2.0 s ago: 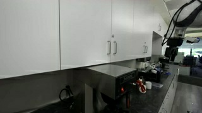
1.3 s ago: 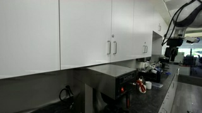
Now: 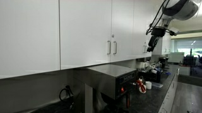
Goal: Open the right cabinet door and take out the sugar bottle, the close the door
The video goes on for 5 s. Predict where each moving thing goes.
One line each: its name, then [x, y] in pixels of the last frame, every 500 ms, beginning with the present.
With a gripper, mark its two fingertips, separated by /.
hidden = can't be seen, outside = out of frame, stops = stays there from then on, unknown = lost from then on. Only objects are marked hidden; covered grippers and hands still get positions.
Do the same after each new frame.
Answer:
gripper: [151, 51]/[149, 52] [141, 49]/[139, 49] [132, 46]/[130, 47] [130, 46]/[127, 47] [128, 45]/[126, 46] [124, 43]/[122, 44] [121, 45]/[119, 46] [120, 47]/[117, 47] [119, 47]/[117, 48] [119, 47]/[116, 48] [117, 49]/[116, 49]

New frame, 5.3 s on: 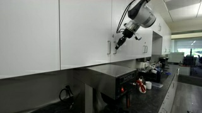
white cabinet door with metal handle: [122, 30] [122, 30] [123, 30] [126, 30] [129, 30] [133, 31] [137, 31] [141, 31] [144, 31] [146, 31] [147, 31]
gripper: [117, 49]/[116, 49] [117, 49]/[116, 49] [119, 49]/[118, 49] [125, 49]/[125, 49] [132, 49]/[132, 49] [140, 49]/[140, 49] [146, 49]/[146, 49] [151, 49]/[151, 49] [156, 49]/[156, 49] [161, 49]/[161, 49] [162, 48]/[162, 48]

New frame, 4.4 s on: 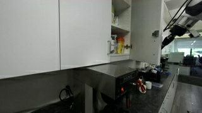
gripper: [160, 49]/[160, 49] [162, 49]/[162, 49] [165, 39]/[163, 40] [172, 38]/[168, 38] [179, 38]/[175, 37] [186, 34]/[182, 33] [180, 31]/[178, 31] [172, 30]/[171, 32] [157, 32]/[157, 34] [140, 35]/[138, 38] [131, 40]/[128, 42]

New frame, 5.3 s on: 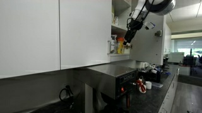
gripper: [128, 43]/[124, 45] [126, 45]/[122, 47] [123, 45]/[119, 47] [122, 45]/[118, 47] [122, 45]/[118, 47] [122, 44]/[118, 46] [120, 46]/[115, 47] [117, 45]/[112, 46] [115, 44]/[110, 45] stops

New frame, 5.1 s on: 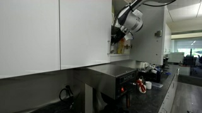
white and gray sugar canister: [110, 45] [110, 45] [112, 44] [116, 44] [120, 43] [123, 42] [124, 41] [123, 41] [122, 41] [120, 40] [117, 37]
gripper: [113, 45]/[110, 45] [113, 45]/[110, 45] [114, 44]/[112, 45] [119, 44]/[117, 45] [123, 43]/[121, 44] [126, 41]/[124, 42] [127, 40]/[125, 41] [126, 40]/[125, 42] [125, 40]/[123, 42] [122, 39]/[121, 40] [119, 37]/[119, 37]

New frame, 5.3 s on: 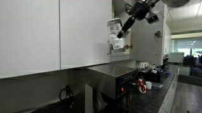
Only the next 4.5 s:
white and gray sugar canister: [116, 36] [115, 39] [114, 44] [113, 51] [112, 54] stops
gripper: [119, 36]/[118, 37] [118, 39]/[117, 40] [116, 43]/[115, 44] [116, 51]/[114, 53] [115, 53]/[113, 54] [115, 51]/[114, 54] [117, 50]/[116, 53] [123, 46]/[122, 50] [131, 41]/[130, 45] [139, 34]/[136, 38]

